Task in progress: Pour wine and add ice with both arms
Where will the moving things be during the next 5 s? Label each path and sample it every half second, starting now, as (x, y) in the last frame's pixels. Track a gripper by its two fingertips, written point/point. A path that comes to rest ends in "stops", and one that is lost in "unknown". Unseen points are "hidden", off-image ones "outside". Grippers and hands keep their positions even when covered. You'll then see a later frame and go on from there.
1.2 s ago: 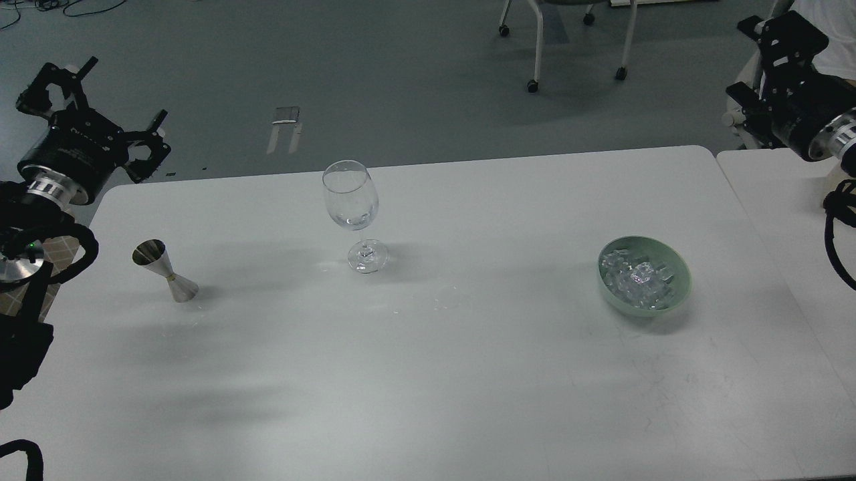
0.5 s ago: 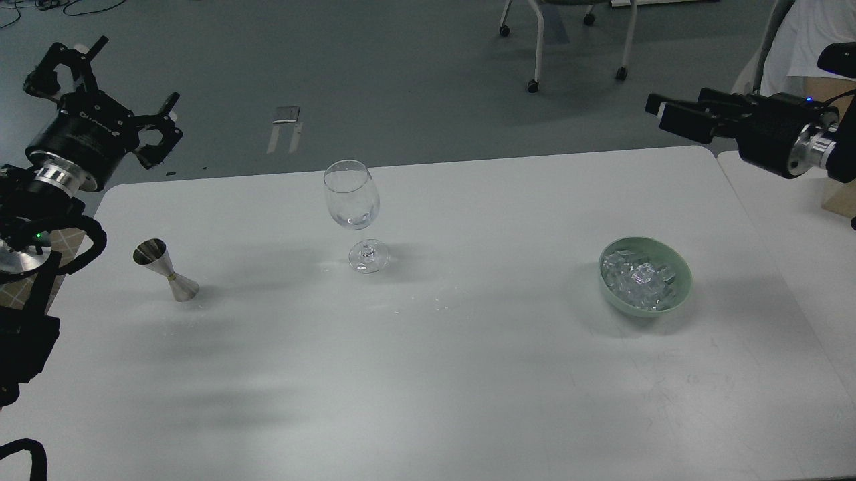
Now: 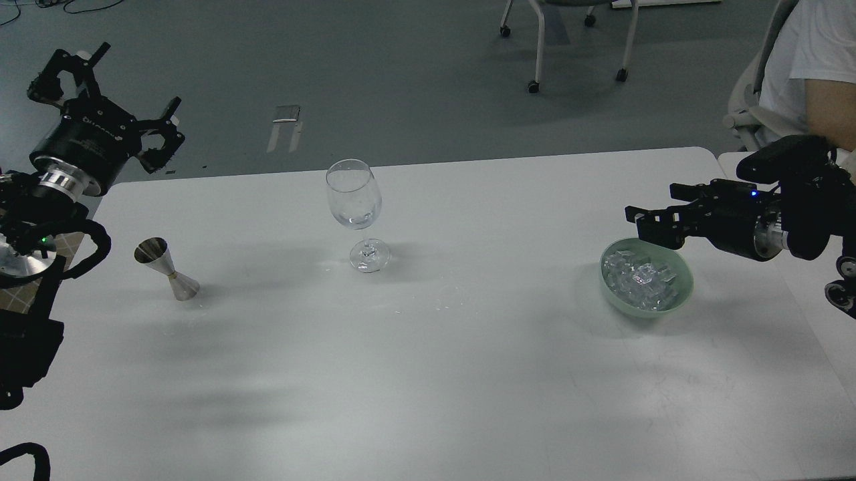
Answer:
clear ice cube: (643, 275) (643, 275) (643, 275) (643, 274) (645, 245) (596, 158) (473, 98) (426, 105) (378, 111) (367, 125) (367, 145)
robot's left gripper: (106, 47)/(172, 96) (117, 57)/(181, 105) (117, 69)/(181, 115) (120, 73)/(183, 118) (120, 74)/(184, 119) (121, 74)/(185, 119) (115, 71)/(179, 116) (113, 71)/(178, 117) (107, 69)/(173, 114) (106, 72)/(171, 117) (99, 69)/(165, 114)
robot's right gripper: (628, 216)/(668, 196) (626, 266)/(660, 248) (632, 274)/(659, 261) (637, 278)/(650, 271) (643, 265)/(643, 265) (612, 149)/(612, 149) (421, 98)/(421, 98) (375, 113)/(376, 113) (377, 119)/(377, 119) (360, 124)/(363, 123) (358, 146)/(375, 136)

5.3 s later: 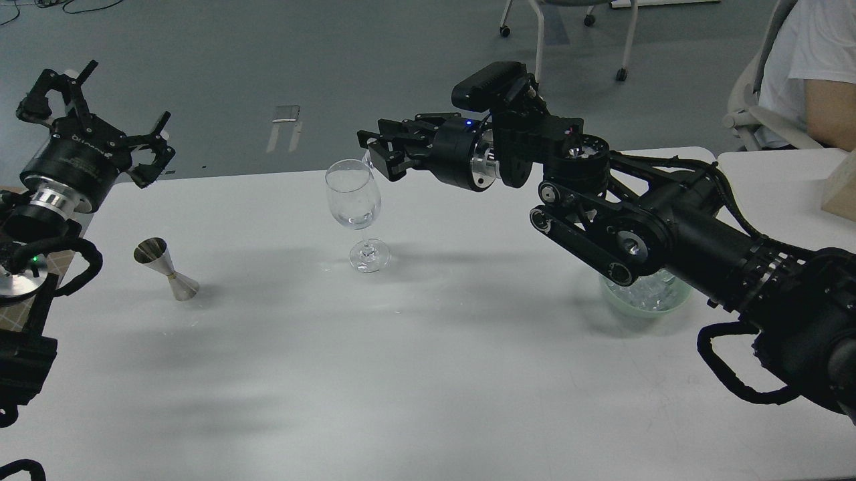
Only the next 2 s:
clear ice cube: (368, 158) (496, 191) (619, 174) hidden hidden
robot's right gripper: (359, 147)/(382, 133) (344, 121)/(384, 99) outside outside outside/(684, 7)

